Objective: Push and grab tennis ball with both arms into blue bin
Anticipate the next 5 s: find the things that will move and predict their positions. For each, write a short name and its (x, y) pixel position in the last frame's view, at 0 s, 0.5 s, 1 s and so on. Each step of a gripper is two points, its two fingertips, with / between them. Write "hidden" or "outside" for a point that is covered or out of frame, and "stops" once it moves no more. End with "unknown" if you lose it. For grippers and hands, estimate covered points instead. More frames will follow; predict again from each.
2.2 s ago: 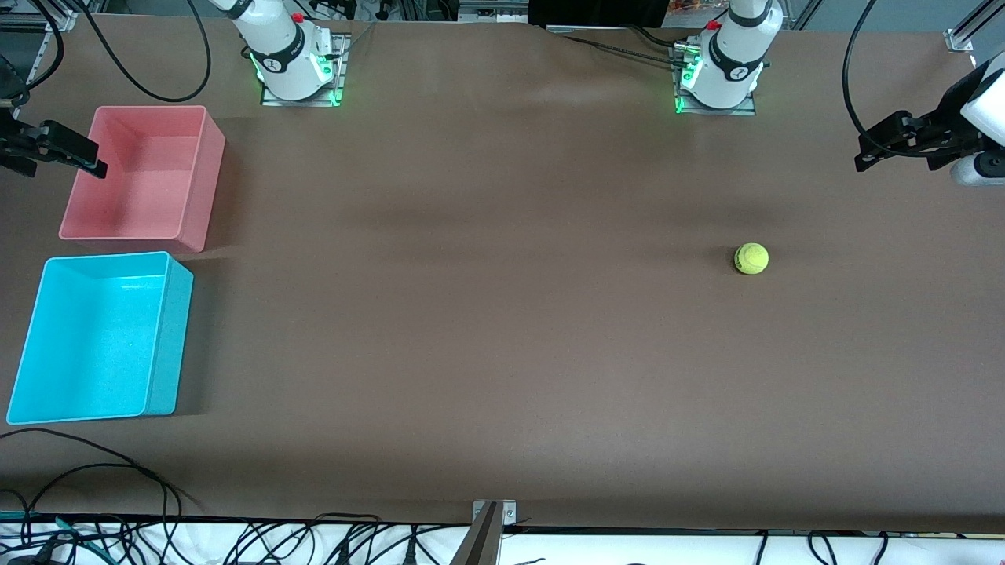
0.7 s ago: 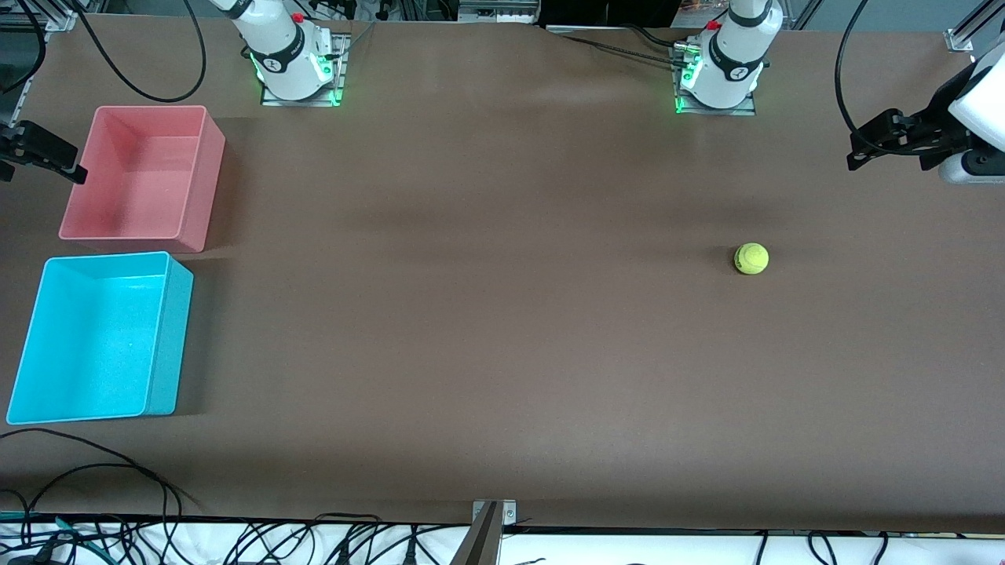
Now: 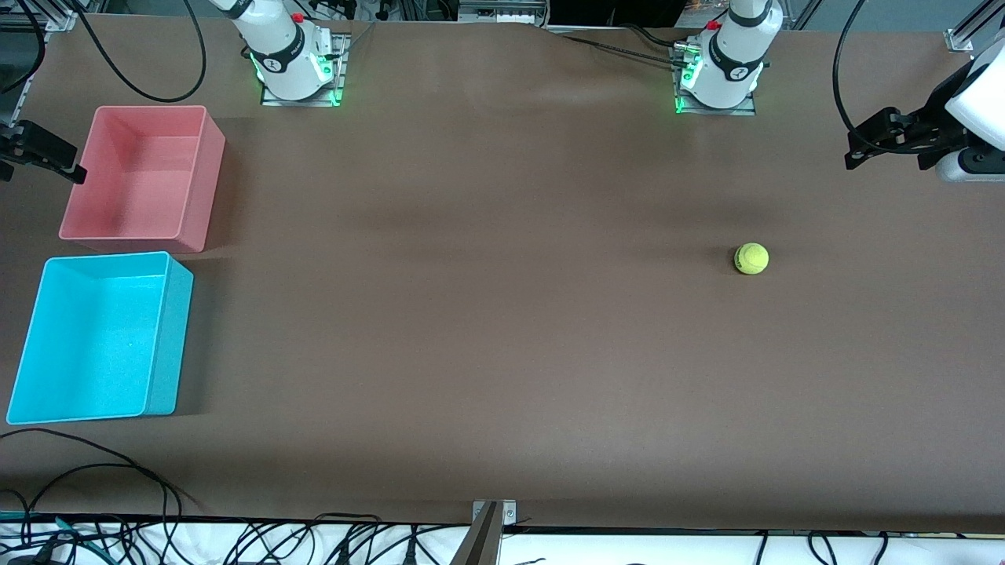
robot's left gripper: (851, 161)/(917, 162) (851, 161)/(917, 162) (852, 162)/(919, 162) (859, 170)/(924, 169) (860, 171)/(925, 169) (855, 193)/(916, 190) (836, 220)/(892, 215) (810, 241)/(860, 236) (811, 250)/(858, 244) (800, 255)/(846, 250) (777, 257)/(821, 253)
robot's right gripper: (12, 175)/(80, 178) (11, 175)/(80, 178) (1, 167)/(72, 170) outside/(60, 170) outside/(55, 169) stops

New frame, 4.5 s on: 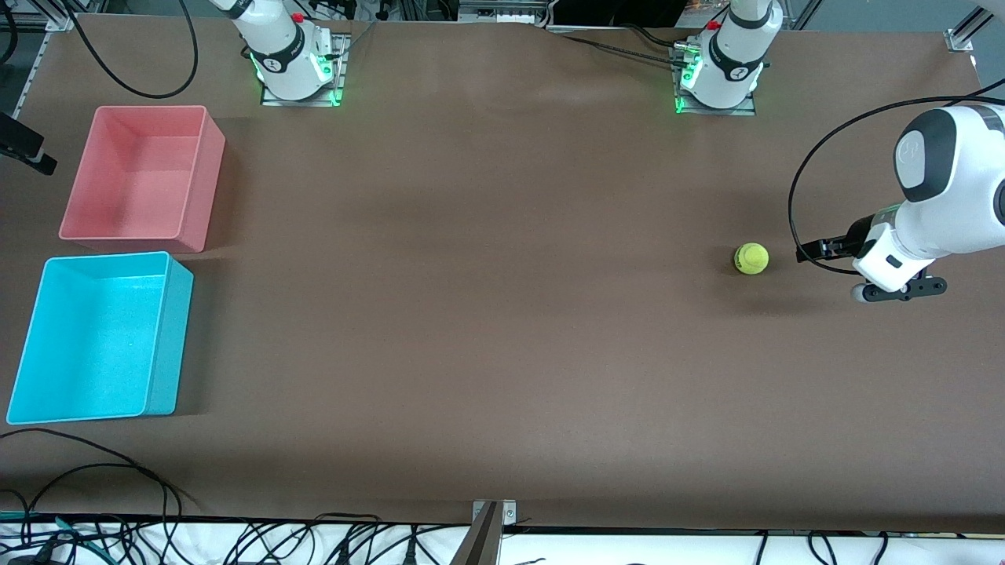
yellow tennis ball: (752, 259) (752, 259) (752, 259) (752, 259) (752, 259) (752, 259) (752, 259) (752, 259) (751, 259) (742, 257) (659, 232)
robot's left gripper: (800, 255)/(846, 250) (777, 257)/(822, 254) (780, 239)/(803, 245) (789, 237)/(789, 238) (801, 253)/(801, 253) (791, 262)/(791, 263) (780, 256)/(780, 256) (779, 257)/(779, 257) (780, 265)/(780, 266) (757, 268)/(757, 268) (698, 270)/(698, 271)

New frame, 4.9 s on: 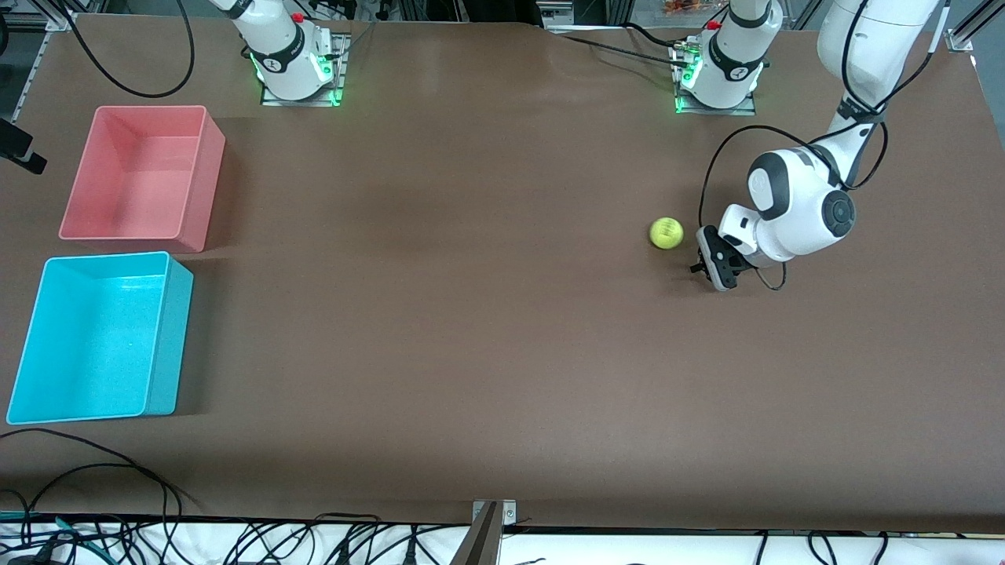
yellow tennis ball: (666, 234) (597, 213) (529, 192) (482, 186) (442, 185) (429, 189) (416, 194) (408, 196) stops
robot's left gripper: (696, 270)/(696, 270) (723, 274)/(723, 275) (742, 268)/(742, 269) (771, 248)/(776, 266) (795, 243)/(807, 283) (825, 255)/(845, 295) (846, 232)/(880, 272) (876, 191)/(922, 230) (873, 155)/(930, 186) (876, 142)/(941, 153) (863, 142)/(928, 146)
robot's right gripper: outside/(40, 168) outside/(40, 168) (14, 148)/(80, 151) (88, 139)/(152, 133) (171, 134)/(228, 121) (232, 149)/(281, 135) (288, 153)/(330, 138) (335, 165)/(376, 149) (370, 184)/(409, 169) (384, 197)/(421, 183) (390, 201)/(425, 187)

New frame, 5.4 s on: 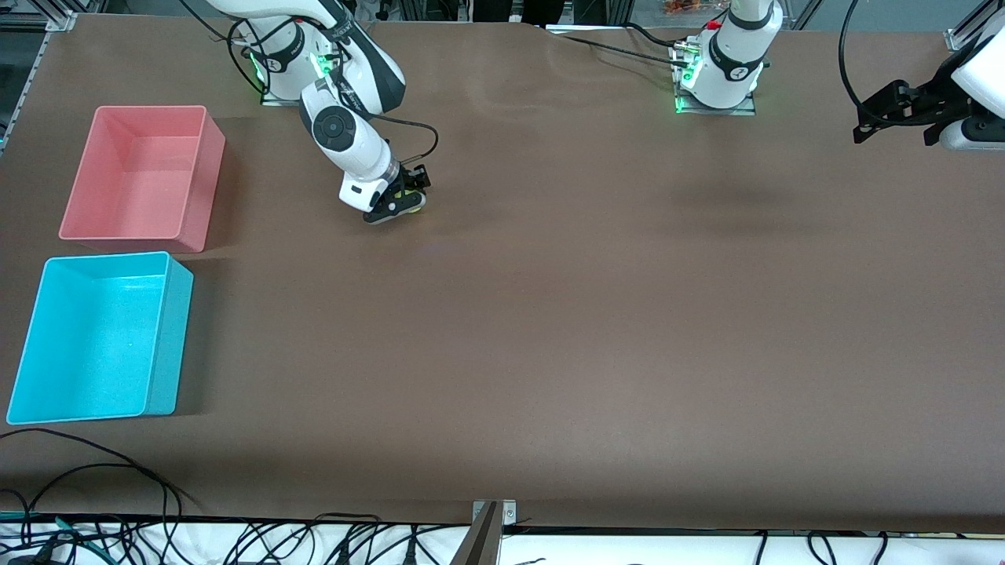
yellow tennis ball: (408, 196) (385, 216) (326, 241) (212, 267) (168, 278) (137, 286) (146, 286) stops
robot's left gripper: (859, 136)/(923, 139) (858, 136)/(922, 138) (871, 142)/(938, 144) (873, 159)/(941, 161) (873, 158)/(940, 161) (866, 157)/(933, 161) (856, 155)/(922, 160) (843, 153)/(910, 160) (831, 151)/(899, 160) stops
robot's right gripper: (396, 203)/(421, 193) (381, 221)/(407, 212) (307, 245)/(337, 234) (190, 274)/(221, 259) (117, 293)/(147, 277) (122, 291)/(147, 274) (128, 289)/(156, 268) (99, 300)/(136, 276) (25, 289)/(76, 270) outside/(51, 250) (18, 216)/(81, 220)

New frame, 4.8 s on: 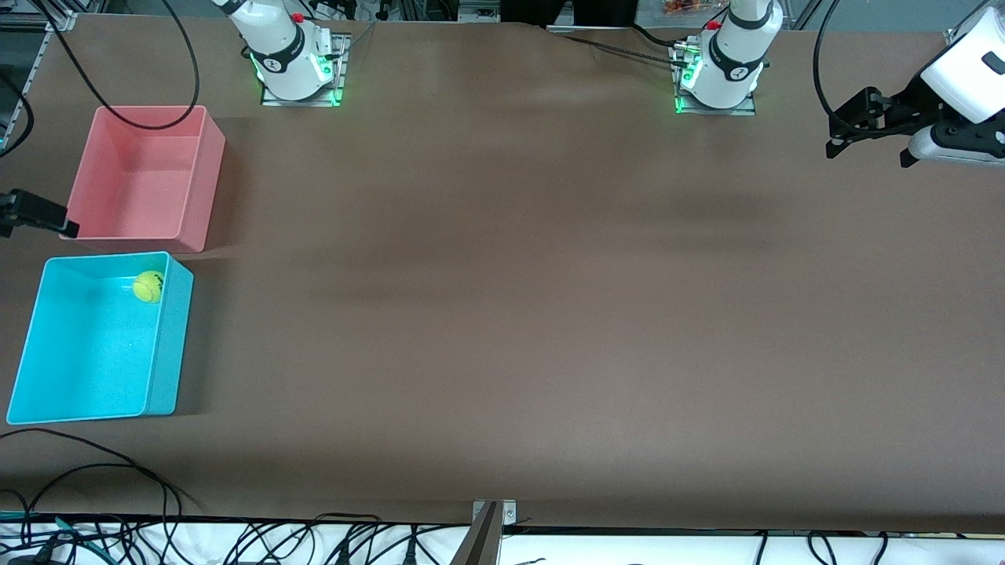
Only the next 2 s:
robot's left gripper: (832, 151)/(899, 159) (833, 151)/(900, 159) (833, 151)/(900, 159) (837, 152)/(904, 160) (880, 157)/(946, 158)
robot's right gripper: (11, 231)/(73, 232) (41, 223)/(102, 229) (47, 218)/(107, 224) (40, 184)/(103, 190) (37, 178)/(101, 184)

